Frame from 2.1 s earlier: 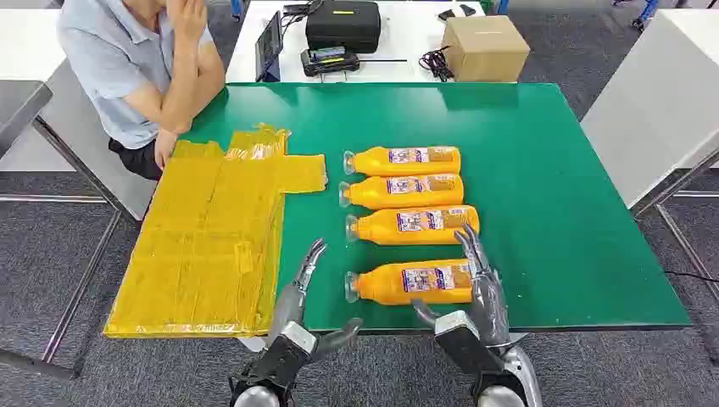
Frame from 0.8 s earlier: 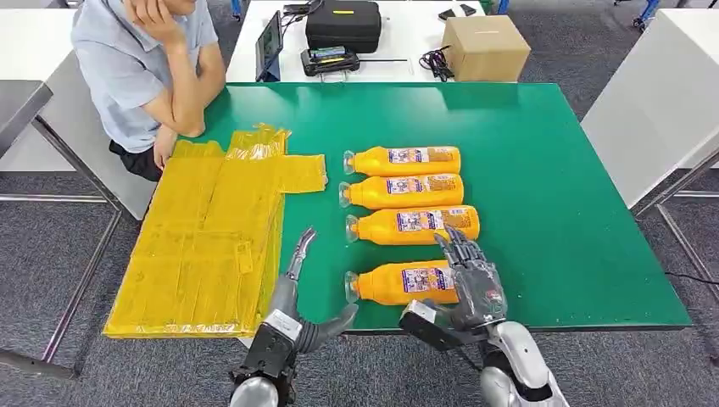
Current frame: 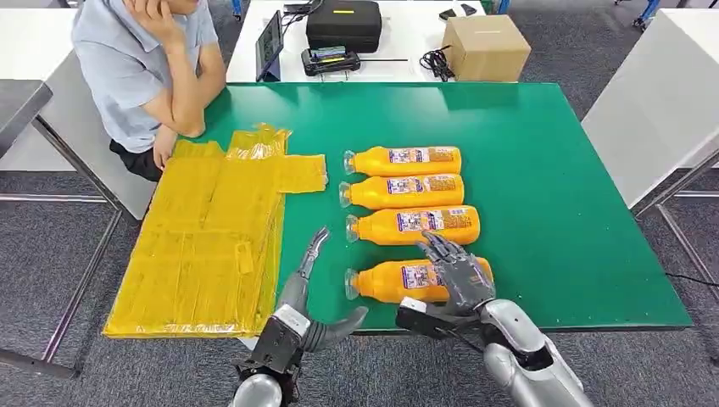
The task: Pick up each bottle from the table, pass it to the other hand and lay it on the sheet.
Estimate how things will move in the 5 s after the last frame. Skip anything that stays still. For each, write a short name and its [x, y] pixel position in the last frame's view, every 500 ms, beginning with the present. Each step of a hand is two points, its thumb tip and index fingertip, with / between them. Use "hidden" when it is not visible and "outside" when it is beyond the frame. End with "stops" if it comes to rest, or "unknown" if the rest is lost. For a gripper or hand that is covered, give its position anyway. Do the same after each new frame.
orange bottle with clear cap: [420, 281] [420, 281] [421, 278] [422, 279] [424, 283] [426, 282] [428, 270] [398, 253] [370, 236] [334, 247] [306, 254]
left robot hand: [365, 309]/[327, 229] [365, 310]/[327, 230] [362, 309]/[325, 232] [360, 311]/[322, 234] [363, 312]/[326, 236] [370, 312]/[334, 233] [362, 297]/[319, 227] [327, 286]/[295, 235] [333, 298]/[315, 242] [336, 287]/[309, 231] [325, 277]/[301, 218]
right robot hand: [411, 304]/[419, 244] [413, 307]/[416, 248] [426, 302]/[436, 243] [433, 302]/[447, 247] [443, 307]/[454, 256] [453, 306]/[461, 265] [458, 309]/[466, 264] [433, 304]/[438, 247] [399, 289]/[411, 234] [367, 298]/[377, 242] [344, 305]/[350, 247]
human hand on the left: [130, 9]/[126, 0] [131, 22]/[137, 8] [132, 21]/[138, 7] [135, 24]/[140, 11] [138, 26]/[144, 14] [146, 28]/[150, 15] [145, 25]/[149, 12] [243, 99]/[250, 103] stops
human hand on the right: [154, 152]/[157, 168] [154, 151]/[157, 166] [154, 151]/[157, 166] [154, 151]/[157, 166] [154, 151]/[157, 167] [155, 153]/[158, 168] [155, 154]/[158, 170] [175, 17]/[166, 34] [285, 3]/[299, 8] [232, 2]/[245, 1] [220, 10]/[238, 17]

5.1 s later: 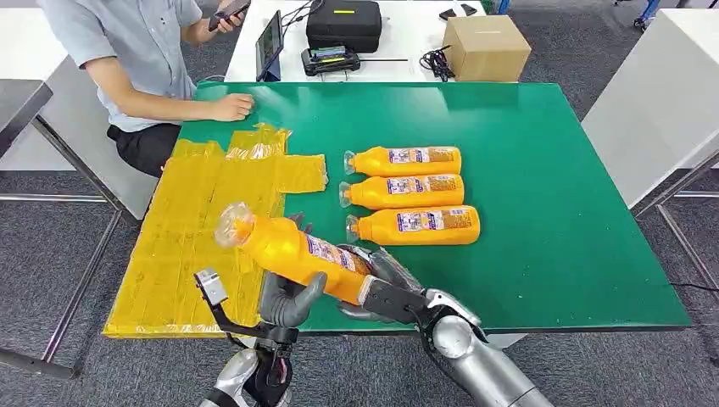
orange bottle with clear cap: [301, 255] [295, 254] [302, 246] [270, 242] [229, 240] [209, 243] [212, 244] stops
left robot hand: [322, 275]/[299, 215] [319, 270]/[304, 223] [331, 269]/[297, 223] [299, 263]/[273, 220] [255, 257]/[246, 217] [233, 258]/[231, 219] [236, 255]/[236, 215] [241, 251]/[243, 211] [253, 253]/[255, 207] [267, 250]/[249, 194] [272, 252]/[222, 192]
right robot hand: [340, 306]/[345, 247] [338, 314]/[338, 241] [350, 324]/[351, 249] [361, 318]/[371, 246] [372, 309]/[391, 238] [376, 307]/[400, 236] [375, 308]/[401, 236] [378, 308]/[403, 237] [382, 310]/[409, 241] [386, 310]/[418, 243] [398, 300]/[439, 237]
human hand on the left: [245, 98]/[254, 102] [221, 37]/[235, 33] [215, 29]/[230, 31] [222, 49]/[236, 52] [230, 70]/[242, 74] [234, 79]/[245, 83] [243, 84]/[254, 88] [252, 88]/[263, 91] [259, 87]/[269, 91] [286, 119]/[296, 122] [335, 192]/[344, 196]
human hand on the right: [219, 12]/[239, 21] [223, 13]/[240, 29] [222, 12]/[241, 26] outside outside outside [164, 61]/[157, 79] [145, 85]/[139, 102] [125, 119]/[120, 134] [124, 135]/[119, 151] [122, 140]/[117, 157]

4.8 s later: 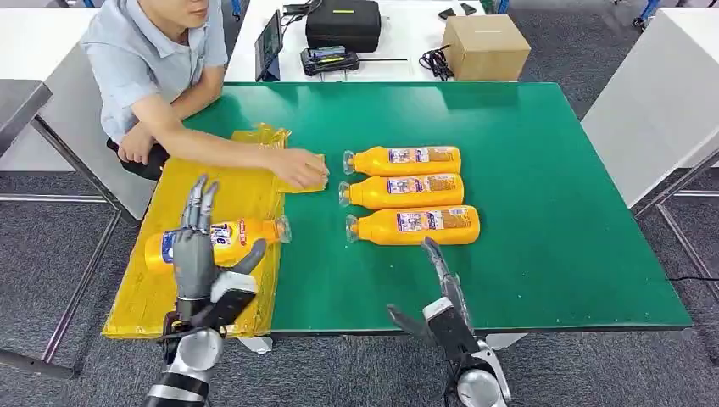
orange bottle with clear cap: [216, 244] [216, 244] [216, 244] [218, 209] [221, 166] [222, 141] stops
orange bottle with clear cap: [415, 226] [418, 228] [424, 261] [424, 263] [423, 258] [424, 251] [424, 249] [424, 249] [422, 246] stops
left robot hand: [263, 242]/[216, 182] [285, 268]/[230, 207] [299, 278]/[248, 212] [309, 282]/[261, 214] [318, 285]/[272, 217] [329, 289]/[285, 220] [336, 297]/[299, 227] [341, 297]/[304, 227] [348, 295]/[313, 224] [355, 293]/[321, 220] [356, 292]/[322, 219]
right robot hand: [390, 306]/[426, 241] [410, 291]/[460, 233] [424, 302]/[445, 239] [426, 293]/[443, 231] [425, 281]/[444, 220] [427, 270]/[447, 210] [429, 274]/[447, 220] [432, 274]/[447, 221] [432, 270]/[445, 218] [433, 266]/[443, 216] [440, 264]/[452, 224]
human hand on the left: [318, 171]/[328, 171] [362, 223]/[367, 234] [367, 239]/[369, 263] [311, 201]/[321, 216] [240, 149]/[259, 150] [209, 110]/[228, 101] [217, 114]/[230, 110] [217, 108]/[229, 106] [213, 89]/[224, 89] [209, 70]/[219, 72] [217, 69]/[227, 73]
human hand on the right: [124, 141]/[119, 157] [120, 139]/[115, 156] [120, 142]/[115, 159] [144, 97]/[144, 106] [173, 40]/[180, 40] outside [287, 4]/[303, 3] [257, 20]/[270, 22] [183, 58]/[188, 69] [109, 97]/[107, 116] [125, 103]/[121, 120]

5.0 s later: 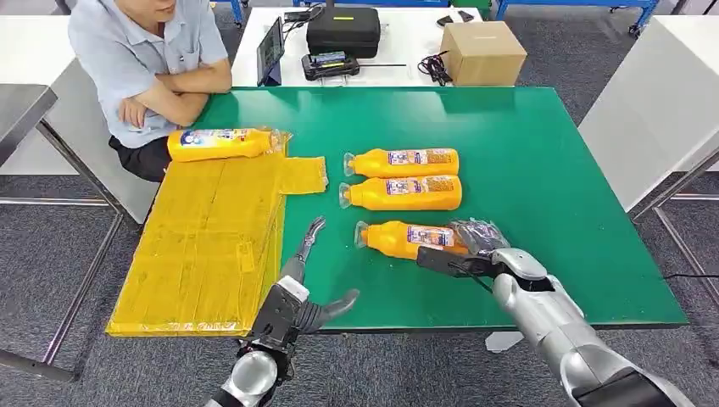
orange bottle with clear cap: [424, 242] [412, 241] [374, 239] [350, 238] [337, 237] [323, 236] [309, 245] [309, 248] [307, 243] [277, 235] [240, 227]
left robot hand: [356, 292]/[322, 219] [336, 264]/[288, 212] [350, 279]/[313, 225] [354, 282]/[321, 229] [351, 276]/[316, 227] [348, 270]/[312, 225] [338, 261]/[300, 222] [338, 259]/[299, 222] [336, 254]/[295, 217] [304, 251]/[280, 209] [264, 248]/[262, 201]
right robot hand: [440, 264]/[452, 224] [435, 280]/[442, 235] [396, 284]/[405, 235] [372, 288]/[381, 236] [358, 292]/[365, 238] [343, 296]/[350, 239] [331, 300]/[335, 244] [328, 303]/[334, 246] [333, 308]/[334, 240] [347, 297]/[357, 226] [363, 281]/[385, 211]

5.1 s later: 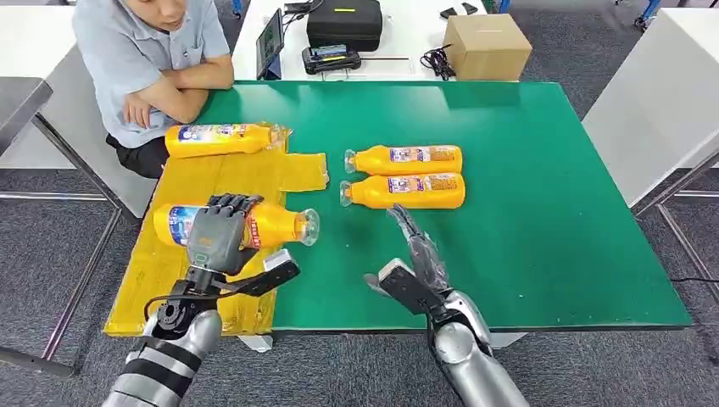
orange bottle with clear cap: [233, 225] [234, 232] [235, 239] [236, 244] [235, 245] [235, 245] [235, 245] [235, 245] [234, 245] [231, 244] [212, 172]
orange bottle with clear cap: [403, 191] [403, 191] [403, 191] [403, 191] [403, 191] [403, 191] [407, 194] [423, 225] [433, 252] stops
left robot hand: [256, 247]/[258, 199] [260, 247]/[261, 203] [263, 246]/[263, 207] [271, 246]/[270, 210] [294, 250]/[294, 210] [304, 253]/[297, 199] [309, 262]/[272, 194] [308, 269]/[251, 204] [315, 271]/[259, 204] [322, 273]/[268, 206] [335, 279]/[288, 208]
right robot hand: [366, 278]/[391, 208] [359, 281]/[381, 210] [351, 284]/[371, 211] [346, 287]/[364, 213] [349, 290]/[367, 217] [357, 286]/[382, 215] [390, 278]/[427, 213] [429, 279]/[468, 220] [432, 281]/[462, 221] [430, 281]/[451, 223] [433, 270]/[446, 215]
human hand on the left: [217, 63]/[228, 67] [217, 63]/[228, 67] [217, 63]/[228, 67] [216, 63]/[228, 67] [215, 62]/[226, 65] [220, 88]/[232, 82] [306, 152]/[317, 155] [374, 214]/[379, 234] [327, 235]/[328, 258] [234, 234]/[230, 254] [211, 153]/[212, 169]
human hand on the right: [127, 102]/[125, 121] [128, 103]/[125, 122] [129, 103]/[126, 123] [128, 103]/[126, 123] [125, 100]/[124, 119] [122, 77]/[118, 97] [147, 80]/[144, 103] [177, 108]/[170, 119] [179, 92]/[168, 103] [160, 58]/[145, 67] [166, 31]/[148, 33]

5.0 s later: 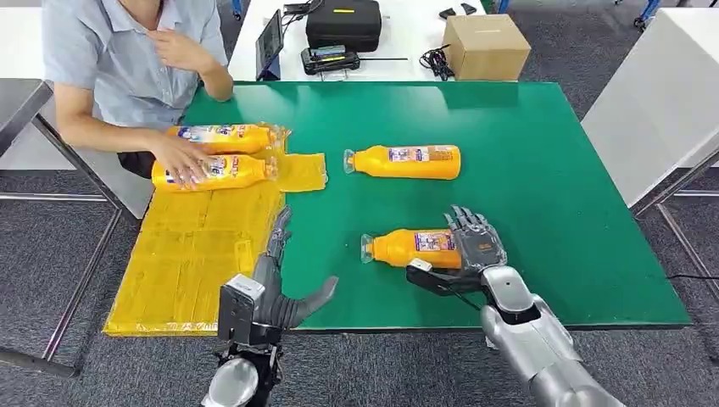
orange bottle with clear cap: [430, 247] [431, 243] [438, 241] [445, 239] [402, 239] [344, 242] [302, 252] [299, 258] [307, 261] stops
left robot hand: [335, 279]/[288, 208] [337, 277]/[289, 207] [345, 277]/[300, 206] [353, 278]/[312, 205] [352, 284]/[316, 228] [349, 290]/[317, 249] [340, 276]/[305, 233] [328, 264]/[287, 219] [323, 261]/[281, 214] [328, 263]/[290, 213] [330, 264]/[291, 208]
right robot hand: [433, 270]/[446, 215] [429, 265]/[440, 210] [444, 265]/[449, 216] [459, 264]/[458, 222] [425, 266]/[416, 220] [374, 271]/[358, 220] [336, 282]/[317, 230] [335, 290]/[317, 237] [342, 294]/[328, 242] [338, 297]/[331, 244] [329, 301]/[331, 246]
human hand on the left: [211, 153]/[212, 169] [208, 80]/[218, 85] [198, 79]/[208, 80] [188, 79]/[199, 74] [185, 77]/[195, 71] stops
human hand on the right: [166, 31]/[148, 33] [161, 21]/[147, 31] [166, 25]/[152, 37] [171, 29]/[157, 42] [178, 19]/[158, 30] [184, 9]/[160, 16] [187, 9]/[165, 16] stops

